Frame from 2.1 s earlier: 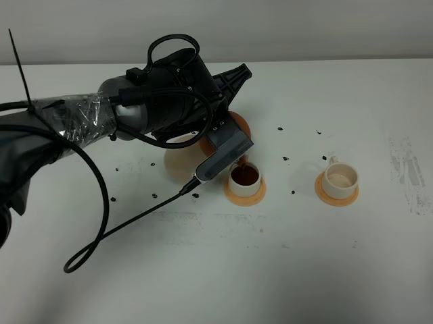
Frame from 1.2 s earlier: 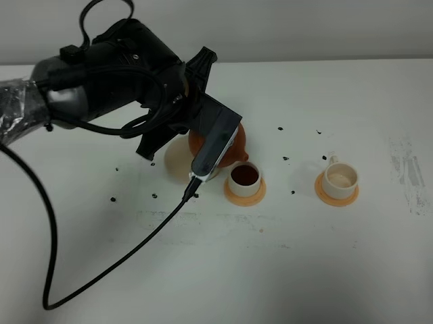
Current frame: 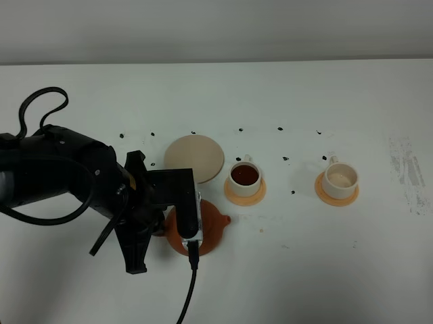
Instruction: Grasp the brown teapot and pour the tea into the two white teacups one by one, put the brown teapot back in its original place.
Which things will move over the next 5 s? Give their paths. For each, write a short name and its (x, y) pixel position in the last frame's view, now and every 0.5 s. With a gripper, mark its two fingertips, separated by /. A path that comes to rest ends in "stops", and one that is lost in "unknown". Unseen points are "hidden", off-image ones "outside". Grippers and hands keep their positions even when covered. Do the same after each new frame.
brown teapot: (194, 227) (208, 211) (254, 150) (268, 146) (283, 142) (298, 139) (304, 137) (310, 136) (314, 137) (319, 135) (322, 134)
black robot gripper: (159, 233)/(160, 223) (174, 219)/(173, 210) (219, 156)/(219, 146) (236, 149)/(237, 140) (253, 141)/(256, 133) (269, 134)/(275, 126) (278, 130)/(284, 123) (287, 126)/(293, 120) (293, 125)/(300, 119) (299, 122)/(306, 116) (303, 119)/(311, 113)

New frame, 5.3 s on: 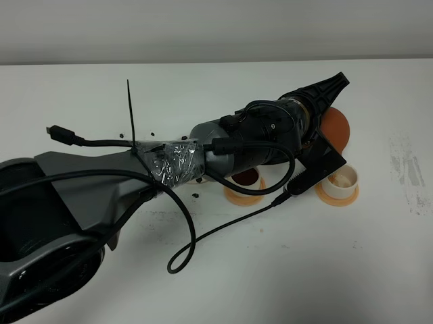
brown teapot: (324, 133) (325, 137) (329, 136) (332, 134) (335, 132) (337, 130) (339, 130) (338, 133) (341, 133) (345, 128) (346, 126)
black robot gripper: (306, 117)/(314, 111) (308, 120)/(317, 115) (313, 119)/(321, 114) (316, 116)/(324, 112) (319, 113)/(328, 109) (323, 111)/(331, 107) (325, 110)/(334, 107) (324, 112)/(334, 109) (328, 111)/(338, 108) (332, 106)/(341, 103) (333, 104)/(343, 101)

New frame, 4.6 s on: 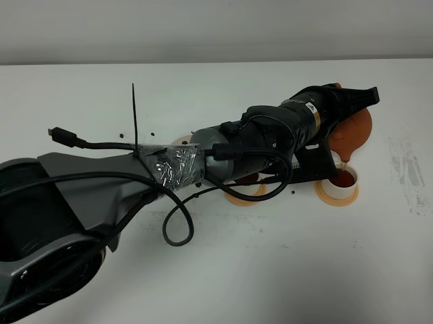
brown teapot: (346, 126) (346, 126) (346, 125) (344, 124) (327, 161) (309, 199) (299, 229) (284, 231) (235, 184) (187, 140) (191, 144)
black robot gripper: (333, 104)/(342, 101) (334, 104)/(343, 101) (332, 104)/(342, 100) (327, 105)/(336, 100) (303, 148)/(309, 142) (278, 191)/(283, 184) (264, 225)/(268, 216) (251, 231)/(252, 222) (206, 193)/(204, 185) (164, 157)/(157, 150) (169, 162)/(162, 155)

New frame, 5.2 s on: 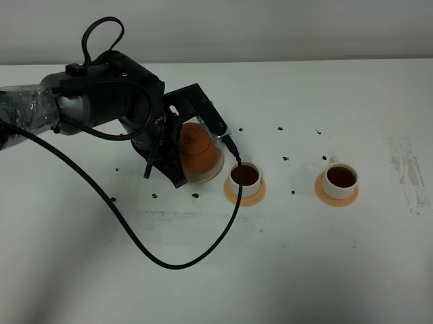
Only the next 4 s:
brown teapot: (194, 148) (182, 150) stops
black robot gripper: (173, 165)/(166, 159) (162, 166)/(154, 159) (139, 160)/(123, 145) (116, 155)/(92, 131) (54, 160)/(20, 128) outside outside outside outside

